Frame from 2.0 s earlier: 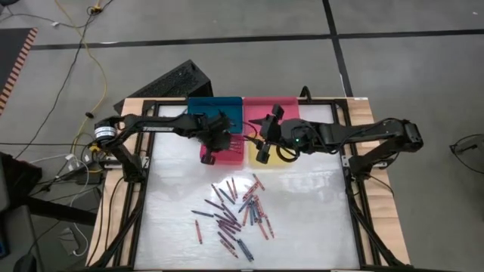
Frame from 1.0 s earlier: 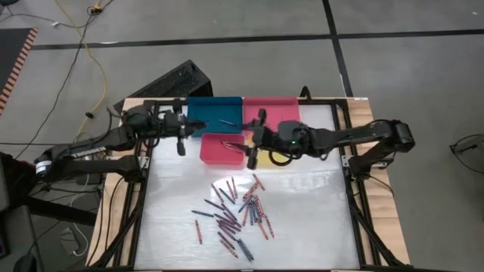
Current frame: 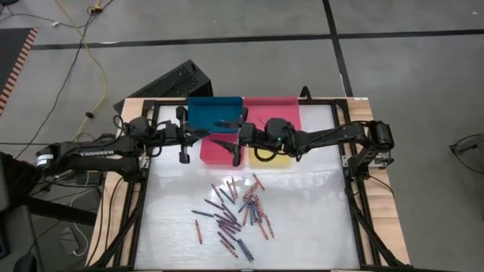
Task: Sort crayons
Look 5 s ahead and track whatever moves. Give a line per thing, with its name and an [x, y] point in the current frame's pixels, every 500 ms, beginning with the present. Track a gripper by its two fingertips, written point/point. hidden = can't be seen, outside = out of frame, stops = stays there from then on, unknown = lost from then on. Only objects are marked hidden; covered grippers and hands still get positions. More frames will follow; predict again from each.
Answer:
blue crayon: [203, 131] [203, 133] [203, 134] [207, 136] [207, 136] [207, 136] [209, 135] [216, 128] [223, 121] [222, 124] [219, 128]
robot's left gripper: [208, 131]/[208, 131] [209, 132]/[209, 132] [209, 133]/[209, 133] [213, 134]/[213, 134] [213, 134]/[213, 134] [213, 135]/[213, 135] [215, 132]/[216, 138] [207, 122]/[211, 129] [206, 124]/[210, 131] [206, 126]/[210, 133] [209, 131]/[212, 138]
robot's right gripper: [211, 139]/[214, 124] [211, 140]/[213, 125] [211, 140]/[213, 125] [211, 140]/[213, 126] [212, 135]/[214, 127] [213, 132]/[213, 132] [213, 131]/[213, 131] [225, 111]/[225, 111] [228, 111]/[228, 111] [227, 118]/[227, 117] [228, 119]/[230, 116]

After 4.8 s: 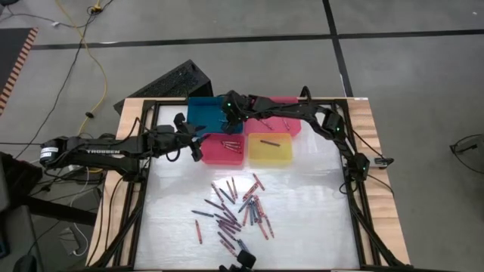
blue crayon: [228, 122] [228, 118] [230, 112] [231, 108] stops
robot's left gripper: [206, 127]/[210, 134] [211, 157]/[210, 165] [197, 196]/[193, 204] [195, 200]/[192, 207] [195, 203]/[192, 210] [202, 202]/[198, 209] [202, 206]/[198, 213] [196, 207]/[192, 214] [191, 208]/[188, 215] [195, 203]/[192, 210] [194, 200]/[192, 207]
robot's right gripper: [228, 119]/[230, 117] [234, 110]/[236, 107] [244, 114]/[246, 110] [240, 122]/[242, 117] [236, 133]/[238, 128] [236, 142]/[237, 138] [236, 139]/[238, 135] [236, 143]/[238, 138] stops

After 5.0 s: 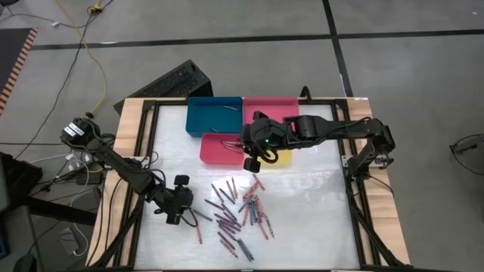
blue crayon: [202, 215] [204, 213] [204, 212] [205, 212] [205, 212] [205, 212] [204, 212] [208, 190] [208, 175] [212, 176] [211, 178]
robot's left gripper: [194, 200]/[192, 207] [196, 180]/[197, 187] [198, 172]/[202, 179] [203, 162]/[206, 169] [205, 201]/[201, 208] [205, 207]/[201, 214] [200, 209]/[200, 210] [206, 191]/[206, 192] [207, 173]/[207, 173] [213, 177]/[213, 177] [213, 177]/[213, 177]
robot's right gripper: [236, 145]/[237, 140] [235, 141]/[236, 137] [233, 145]/[234, 141] [238, 161]/[239, 156] [242, 182]/[242, 177] [243, 181]/[244, 175] [243, 181]/[244, 175] [245, 176]/[246, 170] [245, 188]/[246, 183] [230, 191]/[231, 186] [228, 186]/[229, 181]

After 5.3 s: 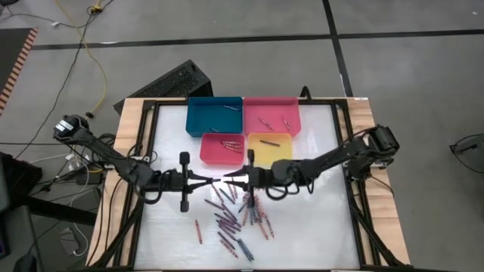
blue crayon: [210, 181] [213, 179] [217, 177] [218, 175] [220, 171] [227, 152] [239, 116] [231, 121] [226, 122] stops
robot's left gripper: [212, 180]/[212, 180] [212, 179]/[212, 179] [217, 176]/[217, 176] [219, 174]/[219, 175] [220, 172]/[220, 173] [214, 156]/[216, 161] [209, 155]/[212, 160] [209, 156]/[212, 162] [210, 161]/[212, 167] [214, 181]/[212, 187] [218, 187]/[215, 193]
robot's right gripper: [224, 181]/[224, 176] [224, 182]/[223, 174] [222, 183]/[221, 167] [221, 181]/[220, 167] [221, 174]/[221, 173] [223, 151]/[223, 150] [237, 109]/[237, 109] [230, 115]/[231, 115] [225, 116]/[229, 111] [240, 115]/[243, 107] [254, 128]/[256, 119]

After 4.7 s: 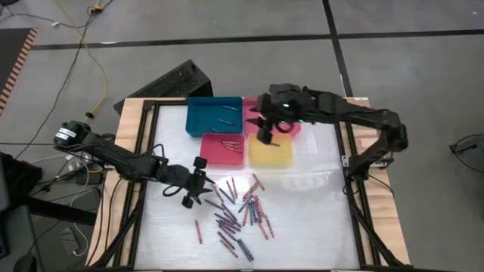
red crayon: [217, 193] [217, 193] [217, 193] [219, 192] [217, 190] [221, 184] [224, 178] [228, 172] [227, 166] [227, 160] [227, 154]
robot's left gripper: [215, 183]/[213, 189] [218, 189]/[215, 194] [218, 189]/[214, 194] [214, 192]/[213, 192] [216, 188]/[216, 189] [219, 175]/[219, 175] [222, 170]/[222, 170] [227, 170]/[227, 171] [227, 169]/[227, 170] [227, 168]/[227, 168] [220, 147]/[221, 150]
robot's right gripper: [247, 121]/[250, 112] [254, 133]/[257, 123] [253, 135]/[256, 125] [253, 139]/[255, 129] [263, 151]/[264, 141] [277, 162]/[277, 150] [251, 178]/[252, 167] [229, 177]/[229, 167] [226, 177]/[227, 167] [227, 169]/[227, 168] [229, 154]/[229, 154]

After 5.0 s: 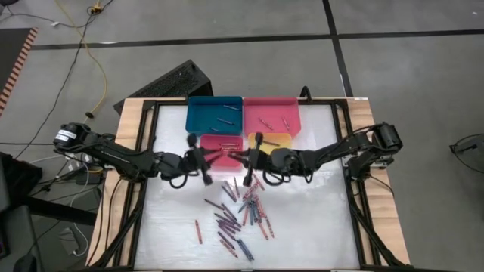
red crayon: [227, 154] [234, 146] [238, 141] [234, 145] [230, 149] [227, 151] [225, 153] [223, 154] [220, 155] [216, 155] [215, 155]
robot's left gripper: [220, 147]/[221, 150] [211, 143]/[213, 145] [212, 144]/[214, 147] [211, 147]/[213, 150] [210, 148]/[212, 150] [210, 148]/[211, 150] [210, 148]/[211, 150] [209, 148]/[211, 150] [209, 148]/[210, 150] [213, 157]/[214, 160] [217, 182]/[217, 183]
robot's right gripper: [229, 154]/[229, 154] [236, 142]/[236, 142] [239, 139]/[239, 139] [230, 143]/[230, 143] [230, 146]/[231, 145] [228, 149]/[228, 148] [233, 155]/[233, 155] [234, 150]/[233, 149] [225, 149]/[223, 146] [255, 179]/[254, 174] [274, 178]/[274, 173]

